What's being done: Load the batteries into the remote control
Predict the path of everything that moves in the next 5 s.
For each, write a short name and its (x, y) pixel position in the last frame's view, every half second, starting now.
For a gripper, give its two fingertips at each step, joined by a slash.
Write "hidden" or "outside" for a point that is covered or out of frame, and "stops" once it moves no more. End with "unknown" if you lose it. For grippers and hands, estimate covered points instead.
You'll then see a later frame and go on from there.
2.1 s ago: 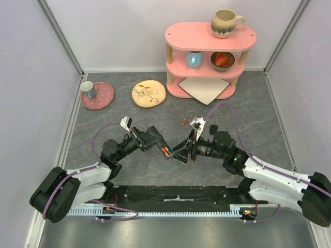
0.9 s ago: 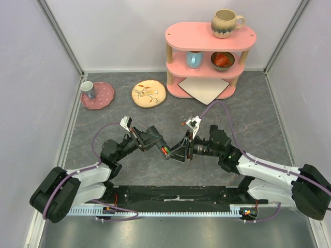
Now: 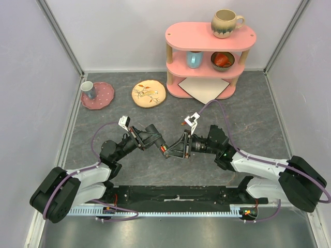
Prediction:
black remote control: (158, 141) (159, 143) (161, 146) (161, 146) (161, 146) (160, 145) (160, 145) (160, 145) (160, 146) (160, 147) (158, 150)
robot's left gripper: (162, 135)/(161, 135) (161, 136)/(161, 135) (163, 139)/(163, 139) (163, 140)/(163, 139) (163, 139)/(163, 139) (162, 138)/(162, 138) (162, 138)/(162, 138) (162, 139)/(162, 138) (162, 139)/(162, 138) (162, 139)/(162, 138) (160, 144)/(160, 143)
robot's right gripper: (164, 152)/(165, 151) (164, 153)/(165, 152) (163, 151)/(164, 149) (162, 152)/(164, 151) (161, 154)/(163, 153) (161, 154)/(162, 154) (161, 154)/(163, 154) (163, 155)/(164, 154) (163, 156)/(166, 155) (175, 131)/(181, 129) (207, 131)/(219, 131)

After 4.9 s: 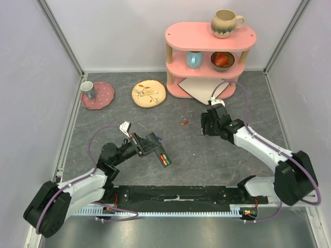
black remote control: (159, 150) (157, 151) (157, 151) (157, 151) (157, 150) (161, 145) (164, 141) stops
black battery cover: hidden hidden hidden (213, 130) (212, 132) (202, 132) (184, 134) (171, 142) (171, 143) stops
robot's left gripper: (161, 143)/(161, 143) (159, 145)/(159, 145) (159, 146)/(159, 145) (159, 145)/(159, 145) (159, 144)/(159, 144) (162, 139)/(162, 139) (166, 133)/(166, 133) stops
robot's right gripper: (202, 130)/(214, 130) (210, 134)/(221, 135) (208, 129)/(218, 131) (209, 129)/(217, 130) (210, 130)/(216, 130) (205, 130)/(212, 129) (182, 140)/(188, 137) (171, 146)/(177, 142) (171, 149)/(176, 144) stops

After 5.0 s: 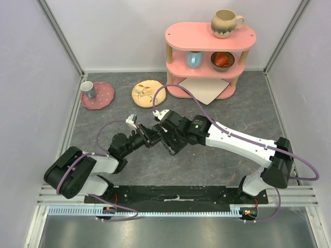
black remote control: (164, 139) (164, 140) (164, 140) (165, 141) (167, 142) (170, 144) stops
black battery cover: (170, 146) (170, 146) (170, 146) (170, 147) (172, 148) (175, 151) stops
robot's left gripper: (167, 133)/(167, 133) (167, 134)/(167, 133) (167, 133)/(167, 133) (167, 134)/(168, 133) (170, 135)/(170, 134) (172, 138)/(173, 137) stops

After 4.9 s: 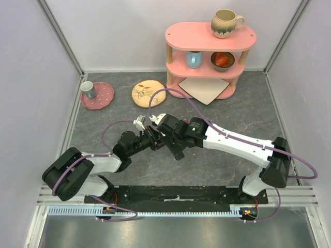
robot's right gripper: (171, 152)/(173, 150) (169, 151)/(172, 149) (165, 149)/(168, 146) (165, 137)/(172, 132) (177, 140)/(189, 134) (172, 147)/(185, 138) (174, 150)/(185, 141) (174, 151)/(184, 143) (175, 151)/(183, 145) stops

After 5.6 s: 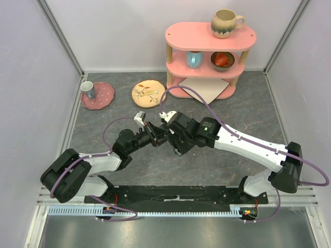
black remote control: (173, 140) (173, 140) (174, 140) (178, 144) (179, 144) (180, 146) (177, 145) (172, 142) (166, 139) stops
black battery cover: (178, 148) (179, 148) (180, 148) (186, 152) (186, 153) (186, 155) (183, 154) (178, 152) (172, 149) stops
robot's left gripper: (175, 134)/(175, 133) (176, 134)/(176, 133) (177, 134)/(177, 134) (181, 137)/(181, 137) (181, 138)/(182, 137) (182, 140)/(182, 139) (177, 135)/(177, 134) (168, 131)/(168, 130) stops
robot's right gripper: (175, 151)/(182, 146) (176, 151)/(183, 146) (178, 151)/(184, 146) (175, 148)/(182, 143) (174, 148)/(184, 140) (172, 147)/(184, 138) (177, 132)/(191, 126) (176, 134)/(186, 133) (172, 141)/(177, 140) (168, 149)/(172, 148) (167, 150)/(170, 149)

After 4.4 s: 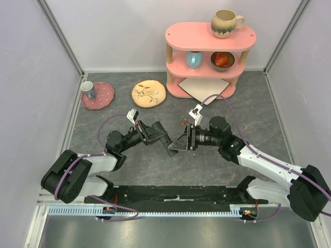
black remote control: (165, 139) (165, 139) (165, 139) (165, 139) (165, 140) (165, 140) (165, 140) (165, 140) (166, 141) (168, 146) (169, 147)
black battery cover: (171, 148) (171, 148) (171, 148) (171, 149) (171, 150) (170, 150) (170, 151) (170, 150) (170, 151) (172, 156) (172, 158)
robot's left gripper: (167, 132)/(167, 132) (167, 132)/(167, 132) (167, 132)/(167, 132) (167, 132)/(166, 132) (169, 134)/(168, 133) (169, 134)/(169, 134) (169, 135)/(169, 135) (169, 135)/(169, 134) (168, 133)/(168, 133) (172, 141)/(172, 140) (173, 140)/(173, 139)

